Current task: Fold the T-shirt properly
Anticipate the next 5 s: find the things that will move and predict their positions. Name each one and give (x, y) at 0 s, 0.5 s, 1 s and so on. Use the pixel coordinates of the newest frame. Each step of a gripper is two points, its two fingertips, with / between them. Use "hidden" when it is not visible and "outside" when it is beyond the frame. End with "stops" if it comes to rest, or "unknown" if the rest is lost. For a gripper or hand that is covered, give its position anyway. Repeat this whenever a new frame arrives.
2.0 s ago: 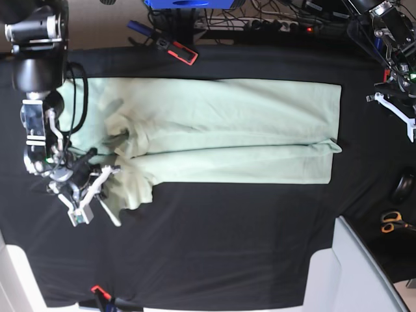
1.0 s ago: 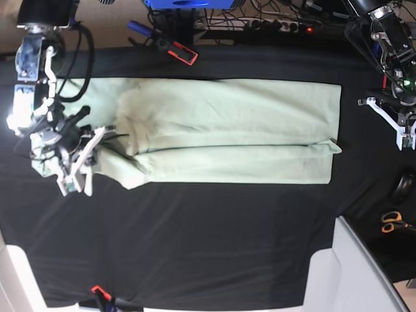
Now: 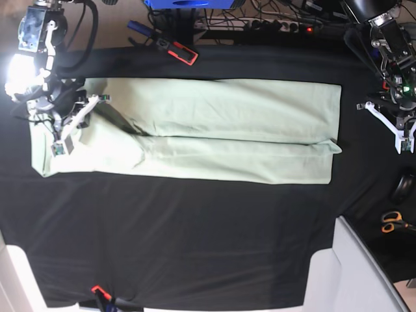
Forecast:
robot's left gripper: (389, 116)/(384, 116) (389, 115)/(384, 116) (388, 115)/(383, 115) (386, 115)/(381, 115) (379, 133)/(358, 133) (377, 162)/(351, 161) (370, 164)/(361, 151) (351, 171)/(338, 145) (345, 160)/(332, 135) (330, 157)/(323, 144) (336, 167)/(323, 144)
robot's right gripper: (88, 120)/(87, 120) (94, 106)/(74, 102) (77, 121)/(73, 121) (89, 112)/(89, 112) (65, 126)/(65, 126) (66, 115)/(66, 115) (66, 106)/(66, 107) (71, 106)/(71, 106) stops

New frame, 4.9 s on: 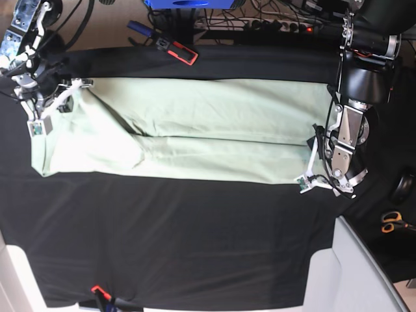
robot's left gripper: (337, 168)/(324, 146) (332, 150)/(329, 144) (330, 159)/(329, 158) (332, 167)/(331, 165) (335, 154)/(334, 152) (318, 161)/(317, 159) (313, 166)/(311, 165) (315, 170)/(313, 169) (311, 159)/(310, 158) (322, 148)/(321, 147) (318, 138)/(317, 136)
robot's right gripper: (71, 106)/(70, 106) (71, 107)/(70, 107) (71, 108)/(71, 108) (71, 111)/(71, 111) (71, 117)/(71, 117) (71, 115)/(71, 115) (71, 111)/(71, 111) (71, 111)/(70, 111) (70, 111)/(70, 111) (71, 116)/(71, 116) (71, 116)/(71, 116)

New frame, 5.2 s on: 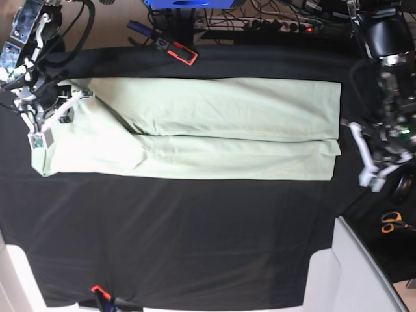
light green T-shirt: (185, 128) (185, 128) (185, 128) (185, 128) (185, 128) (185, 127) (181, 126) (160, 125) (153, 125) (147, 125) (147, 125)
robot's left gripper: (363, 147)/(357, 144) (373, 108)/(352, 109) (357, 131)/(336, 135) (340, 136)/(320, 142) (310, 142)/(298, 144) (314, 142)/(313, 142) (285, 143)/(284, 142) (224, 135)/(223, 135) (194, 140)/(193, 139) (180, 148)/(163, 138) (132, 142)/(117, 126)

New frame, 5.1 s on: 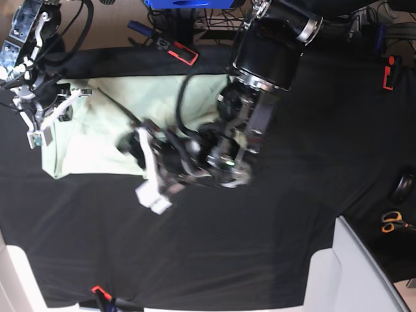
robot's left gripper: (140, 153)/(124, 139) (326, 145)/(326, 145) (415, 71)/(415, 71) outside (414, 67)/(414, 67) (415, 67)/(415, 67) (415, 67)/(415, 67) (414, 65)/(414, 65) (407, 70)/(407, 70) (404, 72)/(404, 72) (405, 77)/(405, 77)
robot's right gripper: (70, 114)/(70, 114) (99, 134)/(98, 135) (172, 160)/(171, 162) (237, 124)/(227, 146) (232, 138)/(220, 158) (228, 129)/(216, 148) (222, 136)/(221, 137) (208, 137)/(207, 138) (199, 136)/(198, 137) (197, 127)/(196, 128) (194, 126)/(185, 135)

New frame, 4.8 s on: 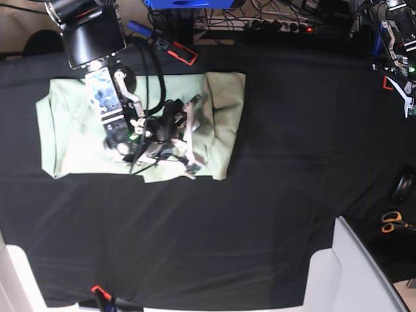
robot's left gripper: (404, 72)/(404, 72) (404, 77)/(404, 77) (404, 77)/(404, 77) (402, 77)/(402, 77) (403, 80)/(403, 80) (403, 81)/(403, 81) (403, 81)/(403, 81) (403, 81)/(403, 81) (403, 84)/(403, 84) stops
robot's right gripper: (193, 121)/(181, 133) (188, 123)/(187, 124) (155, 115)/(154, 115) (137, 112)/(136, 112) (149, 84)/(149, 84) (147, 88)/(126, 96) (167, 116)/(144, 127) (165, 110)/(157, 114) (144, 106)/(143, 106) (139, 87)/(138, 87) (135, 85)/(131, 86)

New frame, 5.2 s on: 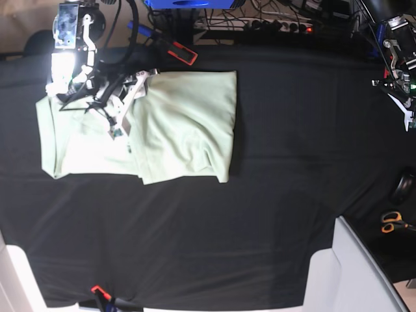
robot's left gripper: (402, 84)/(402, 84) (401, 83)/(401, 83) (401, 83)/(401, 83) (401, 82)/(401, 82) (401, 83)/(401, 83) (401, 84)/(401, 84) (401, 84)/(401, 84) (400, 83)/(400, 83) (395, 86)/(395, 86) (370, 114)/(370, 114) (370, 119)/(370, 119)
robot's right gripper: (144, 86)/(126, 90) (147, 160)/(125, 163) (152, 170)/(124, 172) (154, 168)/(136, 169) (129, 166)/(129, 166) (121, 159)/(120, 159) (118, 168)/(113, 167) (142, 172)/(127, 174) (160, 151)/(159, 151) (48, 157)/(47, 157) (25, 136)/(12, 136)

